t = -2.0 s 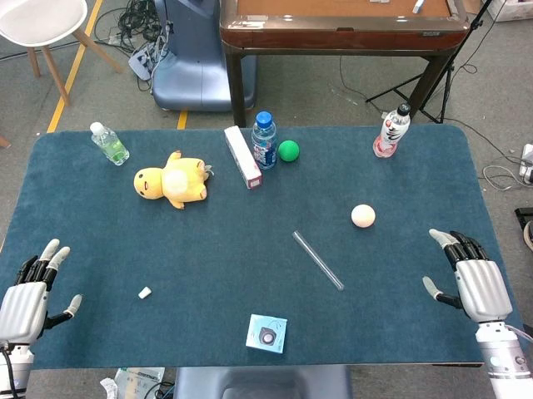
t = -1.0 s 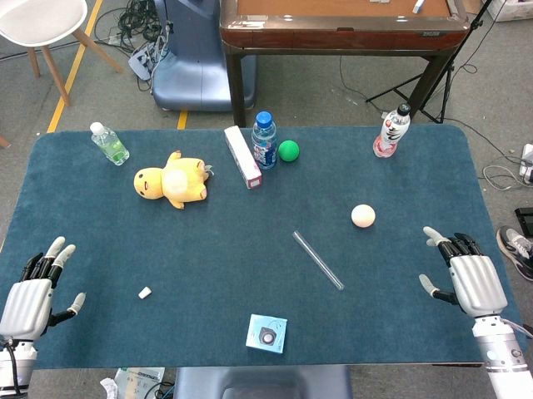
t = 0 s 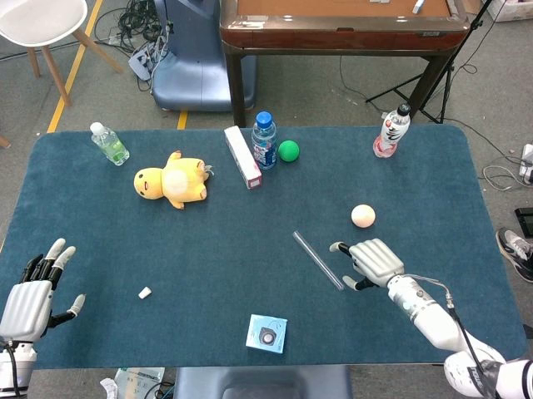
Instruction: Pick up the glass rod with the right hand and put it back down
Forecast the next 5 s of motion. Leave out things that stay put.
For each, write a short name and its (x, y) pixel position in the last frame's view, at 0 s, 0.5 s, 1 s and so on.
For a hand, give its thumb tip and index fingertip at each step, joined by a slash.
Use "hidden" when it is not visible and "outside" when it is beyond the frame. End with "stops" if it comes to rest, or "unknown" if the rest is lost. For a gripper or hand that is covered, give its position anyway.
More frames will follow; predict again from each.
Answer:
clear glass tube: (318, 261) (318, 261) (317, 262) (314, 264) (311, 268) (311, 268) (314, 262) (310, 257) (290, 244) (286, 247) (286, 247)
right robot hand: (345, 278)/(331, 249) (331, 265)/(320, 243) (322, 264)/(312, 244) (313, 271)/(304, 252) (315, 278)/(310, 260) (316, 276)/(313, 260) (315, 268)/(314, 257) (310, 262)/(309, 252) (290, 248)/(288, 239) (286, 252)/(284, 241) (281, 253)/(278, 241)

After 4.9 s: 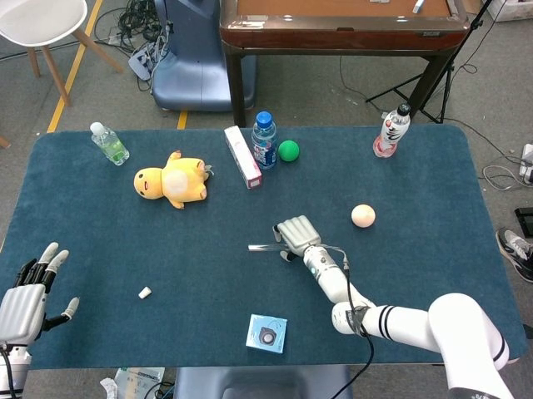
clear glass tube: (286, 247) (286, 247) (288, 245) (300, 235) (323, 228) (333, 232) (337, 235) stops
small white stopper: (145, 293) (145, 293) (145, 293) (145, 293) (145, 293) (145, 293) (145, 293) (145, 293) (140, 295) (134, 298) (132, 301)
left robot hand: (77, 299)/(67, 252) (76, 299)/(66, 252) (76, 292)/(67, 246) (92, 278)/(94, 240) (122, 272)/(140, 255) (131, 282)/(148, 272) (134, 294)/(149, 285) (136, 295)/(150, 288) (129, 298)/(143, 291) (122, 302)/(136, 294) (121, 298)/(135, 287)
right robot hand: (281, 253)/(278, 241) (281, 253)/(279, 243) (281, 250)/(280, 241) (290, 239)/(291, 228) (313, 232)/(314, 220) (323, 236)/(325, 225) (327, 240)/(329, 229) stops

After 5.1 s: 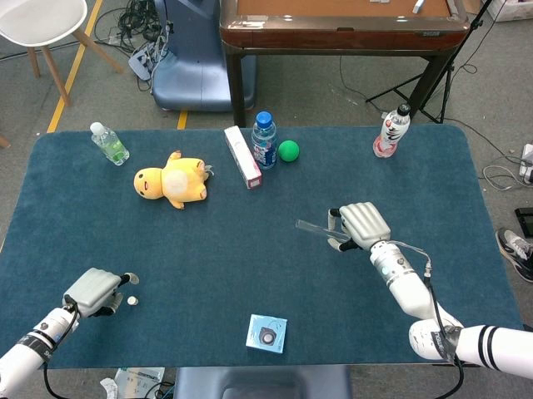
clear glass tube: (340, 236) (340, 237) (341, 238) (343, 238) (344, 237) (345, 237) (344, 238) (332, 244) (301, 257) (257, 264) (236, 263)
small white stopper: (132, 301) (132, 301) (132, 301) (132, 301) (132, 301) (132, 301) (133, 300) (134, 288) (133, 260) (148, 247) (162, 249)
left robot hand: (122, 295)/(136, 282) (127, 307)/(135, 286) (128, 308)/(135, 290) (130, 307)/(135, 292) (131, 306)/(133, 293) (132, 305)/(134, 294) (132, 304)/(134, 294) (133, 292)/(134, 282) (132, 265)/(132, 254) (146, 253)/(147, 239) (159, 255)/(160, 242)
right robot hand: (329, 240)/(331, 229) (330, 241)/(331, 230) (330, 242)/(331, 231) (332, 241)/(335, 231) (334, 240)/(336, 230) (335, 240)/(337, 230) (334, 241)/(337, 231) (321, 247)/(323, 237) (288, 261)/(288, 249) (245, 268)/(244, 257) (222, 268)/(222, 256)

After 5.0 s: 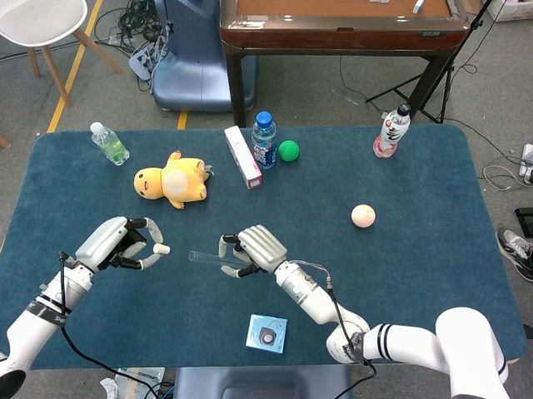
clear glass tube: (236, 263) (229, 262) (224, 263) (222, 264) (221, 264) (219, 265) (220, 263) (239, 255) (280, 242) (288, 246) (286, 250)
small white stopper: (162, 249) (171, 251) (175, 253) (177, 254) (178, 254) (179, 254) (177, 254) (194, 251) (238, 242) (249, 246) (248, 250)
left robot hand: (159, 255)/(160, 242) (167, 257)/(169, 244) (172, 258)/(173, 245) (175, 259)/(176, 246) (177, 259)/(177, 246) (178, 260)/(180, 247) (177, 262)/(185, 240) (165, 262)/(175, 229) (134, 259)/(141, 225) (118, 262)/(123, 230) (119, 265)/(123, 232)
right robot hand: (222, 268)/(222, 256) (217, 265)/(216, 254) (213, 268)/(212, 256) (211, 268)/(211, 256) (209, 268)/(208, 257) (207, 268)/(207, 257) (209, 267)/(209, 255) (231, 260)/(231, 248) (273, 248)/(273, 238) (282, 251)/(282, 241) (281, 254)/(280, 244)

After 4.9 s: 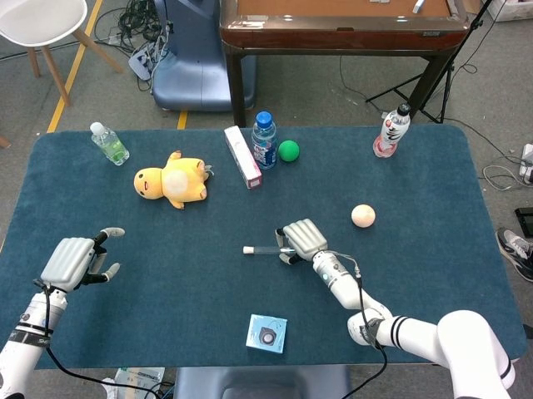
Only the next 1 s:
left robot hand: (119, 265)/(124, 233) (117, 265)/(121, 231) (99, 260)/(99, 224)
right robot hand: (281, 256)/(281, 246) (284, 245)/(278, 235) (340, 228)/(333, 214)

